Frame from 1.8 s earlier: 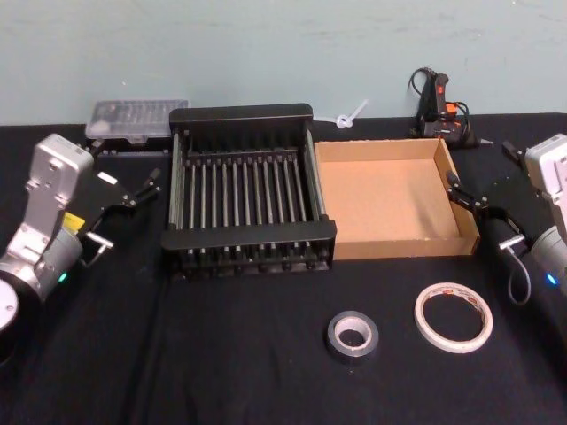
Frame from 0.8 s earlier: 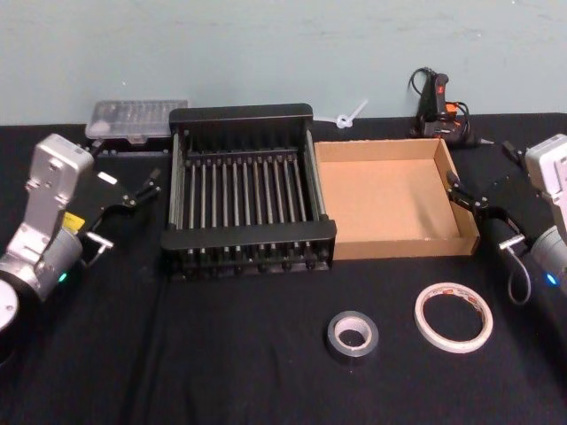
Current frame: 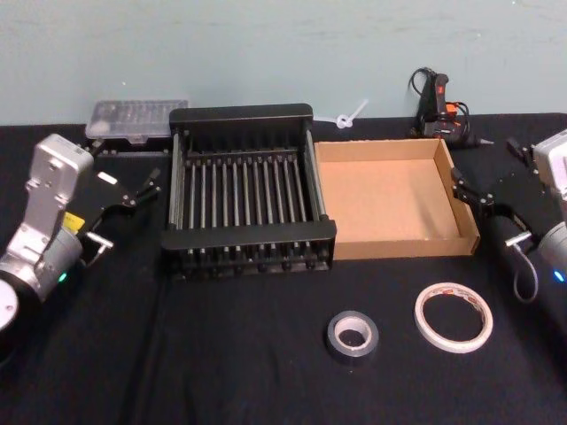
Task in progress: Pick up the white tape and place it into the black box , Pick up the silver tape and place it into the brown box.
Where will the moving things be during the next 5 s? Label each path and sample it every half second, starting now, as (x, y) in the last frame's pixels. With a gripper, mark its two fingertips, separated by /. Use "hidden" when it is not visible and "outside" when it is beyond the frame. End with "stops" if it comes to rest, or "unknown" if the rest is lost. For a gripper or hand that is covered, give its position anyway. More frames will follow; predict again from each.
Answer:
robot's right gripper: (454, 168)/(506, 142) (464, 171)/(517, 146) (463, 201)/(513, 174) (461, 254)/(505, 227) (452, 291)/(494, 265) (444, 310)/(484, 283) (439, 312)/(479, 286) (435, 312)/(475, 286) (435, 310)/(474, 285) (436, 309)/(473, 285) (445, 303)/(464, 291)

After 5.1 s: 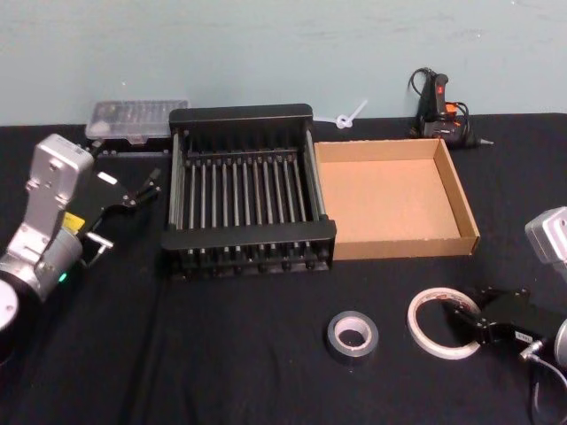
white tape roll: (445, 323) (439, 324) (438, 320) (427, 277) (392, 229) (355, 198) (319, 182) (290, 172) (281, 169) (276, 200) (273, 217)
robot's right gripper: (447, 302)/(463, 292) (455, 300)/(460, 296) (454, 297)/(459, 294) (447, 257)/(452, 254) (412, 205)/(417, 201) (373, 174)/(378, 170) (336, 154)/(341, 151) (301, 147)/(306, 143) (297, 144)/(302, 140) (290, 148)/(306, 136) (281, 156)/(314, 129)

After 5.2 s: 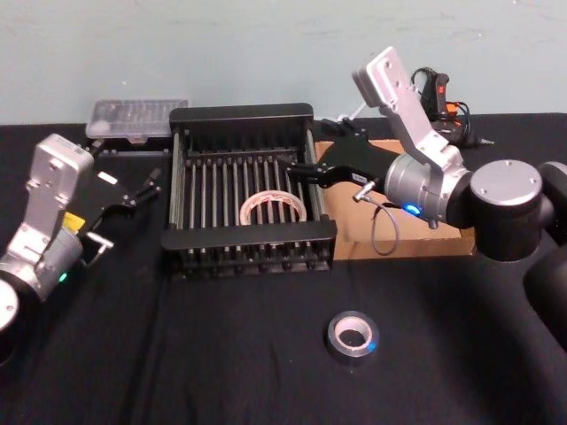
silver tape roll: (353, 336) (353, 336) (353, 336) (353, 336) (353, 336) (353, 336) (353, 336) (353, 336) (354, 335) (357, 332) (360, 313)
robot's right gripper: (283, 157)/(322, 126) (327, 165)/(368, 132) (364, 237)/(402, 201) (355, 308)/(388, 270) (352, 329)/(383, 289) (345, 333)/(375, 293) (343, 334)/(373, 293) (344, 332)/(372, 295) (351, 323)/(365, 303) (357, 317)/(363, 309) (361, 302)/(367, 294)

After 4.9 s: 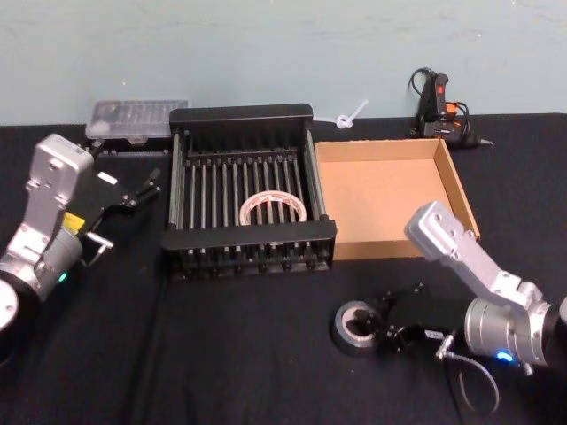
silver tape roll: (358, 328) (369, 254) (384, 200) (392, 191) (393, 189) (395, 190) (407, 199) stops
robot's right gripper: (359, 312)/(364, 305) (374, 237)/(382, 231) (390, 187)/(399, 183) (398, 180)/(407, 176) (400, 178)/(408, 174) (391, 181)/(413, 171) (381, 186)/(423, 167) (380, 186)/(424, 167) (400, 155)/(450, 133) (416, 174)/(470, 154) (421, 179)/(475, 161)

